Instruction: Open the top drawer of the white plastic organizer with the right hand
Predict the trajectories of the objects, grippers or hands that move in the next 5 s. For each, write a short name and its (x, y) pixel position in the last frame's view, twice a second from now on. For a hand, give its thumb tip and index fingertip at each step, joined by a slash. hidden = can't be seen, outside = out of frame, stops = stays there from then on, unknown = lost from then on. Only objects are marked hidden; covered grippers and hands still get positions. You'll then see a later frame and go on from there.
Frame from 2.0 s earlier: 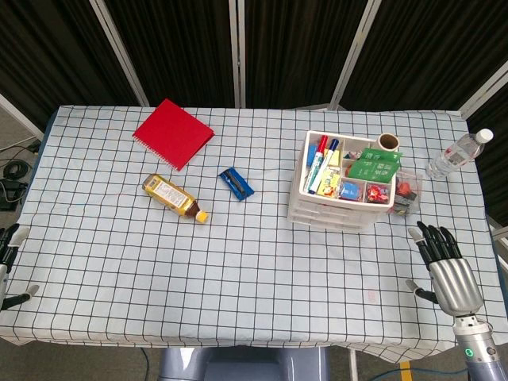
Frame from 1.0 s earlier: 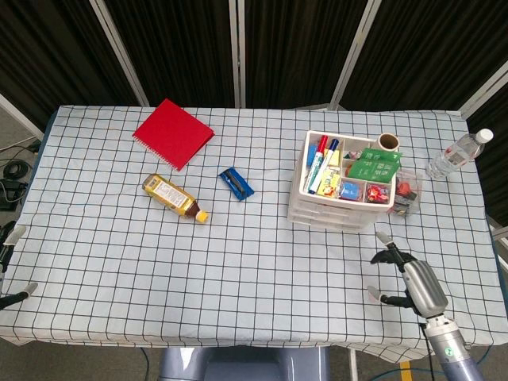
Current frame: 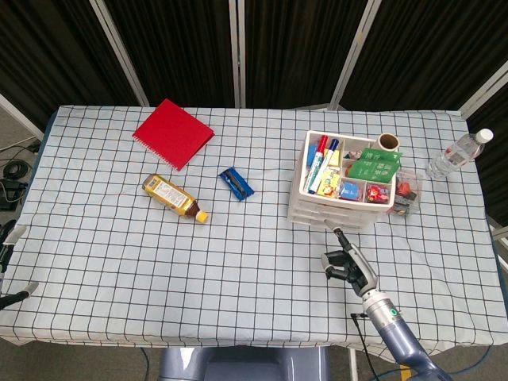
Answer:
clear plastic drawer: (340, 197) (340, 197) (338, 199) (333, 204) (328, 217) stops
right hand: (324, 256)/(327, 222) (322, 247)/(327, 214) (318, 246)/(322, 215) (314, 247)/(314, 217) (314, 259)/(310, 230) (318, 273)/(317, 237) (324, 267)/(323, 229) (333, 264)/(329, 225) (334, 262)/(325, 225) (325, 256)/(324, 225) (325, 254)/(321, 228)

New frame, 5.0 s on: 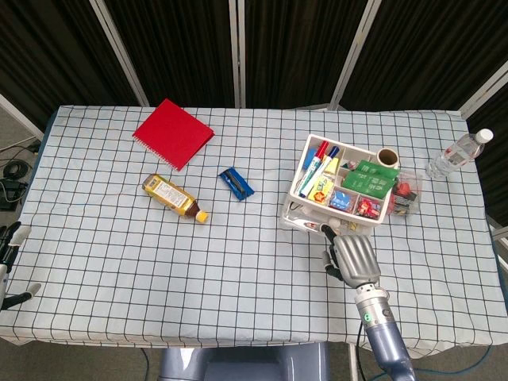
clear plastic drawer: (329, 218) (330, 225) (331, 234) (333, 241) (333, 247) stops
small white item with black cord: (302, 207) (303, 215) (304, 227) (305, 237) (306, 244) stops
right hand: (325, 254)/(321, 228) (326, 259)/(323, 235) (330, 266)/(326, 245) (332, 274)/(328, 254) (335, 281)/(329, 263) (331, 283)/(324, 252) (320, 264)/(317, 228) (314, 255)/(303, 232) (315, 250)/(306, 229) (318, 249)/(309, 231) (314, 249)/(304, 236)

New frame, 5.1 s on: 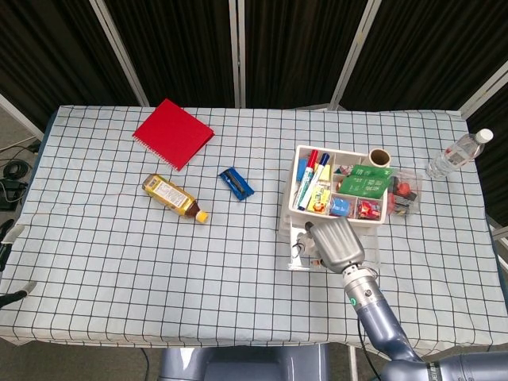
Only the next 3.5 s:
small white item with black cord: (306, 244) (305, 245) (306, 242) (322, 233) (350, 224) (389, 210) (433, 201) hidden
right hand: (314, 249)/(302, 237) (312, 251)/(300, 239) (311, 251)/(303, 237) (330, 242)/(322, 228) (359, 231)/(352, 219) (398, 220)/(394, 206) (441, 213)/(437, 197) (447, 211)/(448, 184)

